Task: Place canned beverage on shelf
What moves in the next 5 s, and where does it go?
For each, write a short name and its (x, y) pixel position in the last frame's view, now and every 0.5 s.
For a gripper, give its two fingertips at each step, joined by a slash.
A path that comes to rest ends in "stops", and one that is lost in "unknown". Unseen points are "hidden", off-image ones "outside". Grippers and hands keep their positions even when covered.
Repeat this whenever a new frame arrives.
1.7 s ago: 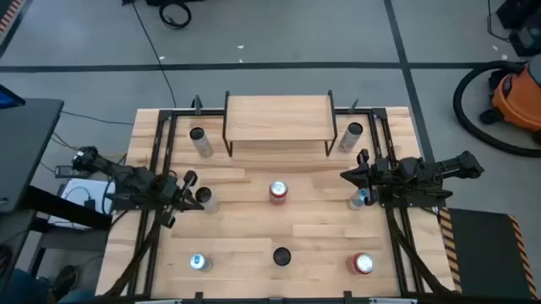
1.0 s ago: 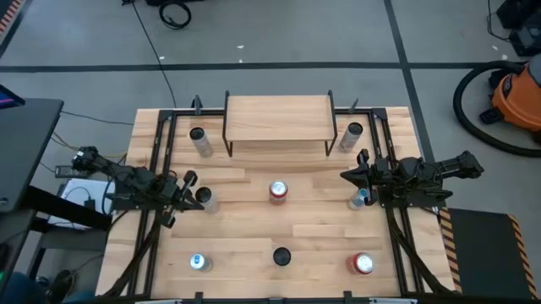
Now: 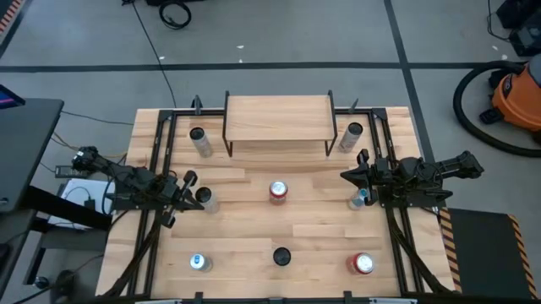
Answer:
robot's left gripper: (204, 210)/(204, 210) (203, 208)/(203, 208) (202, 199)/(202, 200) (202, 197)/(202, 197) (204, 191)/(204, 191) (204, 191)/(204, 191) (206, 186)/(204, 198) (207, 183)/(203, 200) (207, 185)/(203, 202) (208, 182)/(203, 201) (207, 192)/(199, 211)

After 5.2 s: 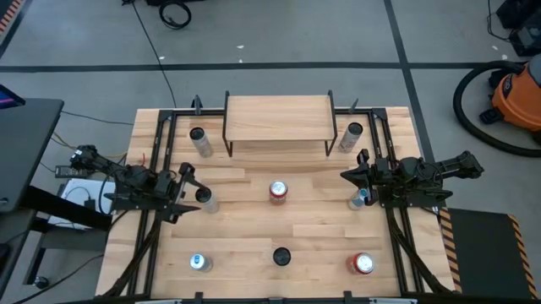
robot's left gripper: (207, 189)/(201, 209) (208, 187)/(202, 206) (208, 186)/(202, 205) (208, 186)/(203, 205) (208, 189)/(201, 209) (207, 188)/(201, 208) (204, 180)/(199, 200) (210, 180)/(206, 200) (211, 180)/(209, 198) stops

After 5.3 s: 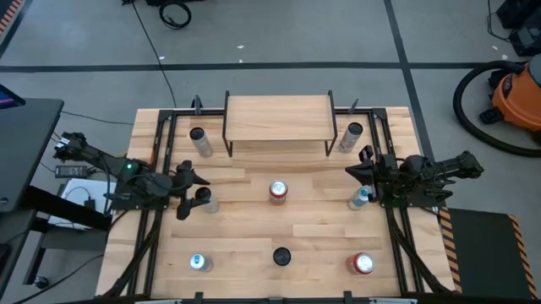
clear bottle with black cap: (207, 200) (207, 200) (207, 200) (208, 200) (210, 200) (214, 192) (221, 180) (231, 168) (234, 150) (237, 133) (239, 116)
robot's left gripper: (210, 185)/(210, 202) (209, 187)/(209, 204) (212, 190)/(213, 207) (213, 192)/(214, 206) (216, 193)/(216, 207) (219, 182)/(220, 195) (228, 168)/(228, 183) (237, 156)/(237, 171) (243, 143)/(242, 158) (241, 122)/(242, 135) (244, 105)/(245, 118)

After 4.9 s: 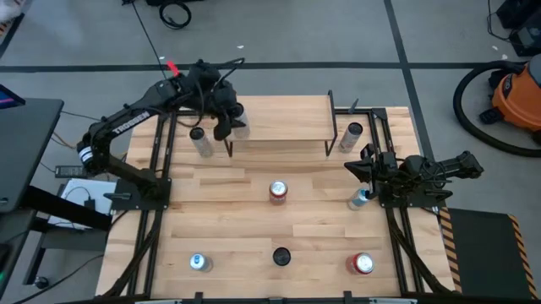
clear bottle with black cap: (239, 121) (240, 103) stops
robot's left gripper: (244, 110)/(245, 123) (245, 92)/(246, 105) stops

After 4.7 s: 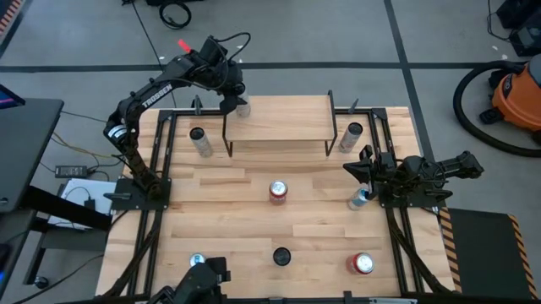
robot's left gripper: (245, 90)/(246, 103) (245, 88)/(247, 102) (246, 89)/(248, 102) (248, 88)/(249, 102) (246, 87)/(248, 101) (247, 83)/(249, 101) (247, 81)/(249, 98) (246, 74)/(248, 93) (248, 67)/(251, 89) (254, 92)/(255, 113) (266, 119)/(262, 141)

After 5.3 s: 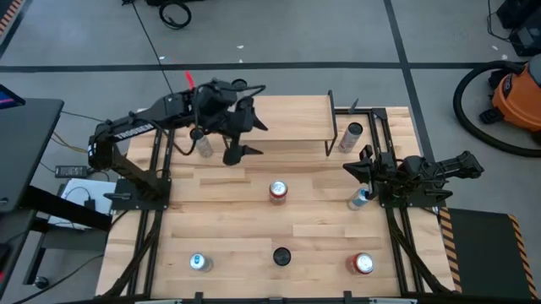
robot's right gripper: (344, 165)/(343, 164) (347, 160)/(347, 160) (347, 163)/(347, 162) (346, 171)/(346, 161) (347, 167)/(347, 157) (347, 166)/(347, 156) (347, 163)/(348, 153) (348, 164)/(347, 154) (348, 171)/(347, 152) (352, 169)/(350, 147) (360, 165)/(353, 146)

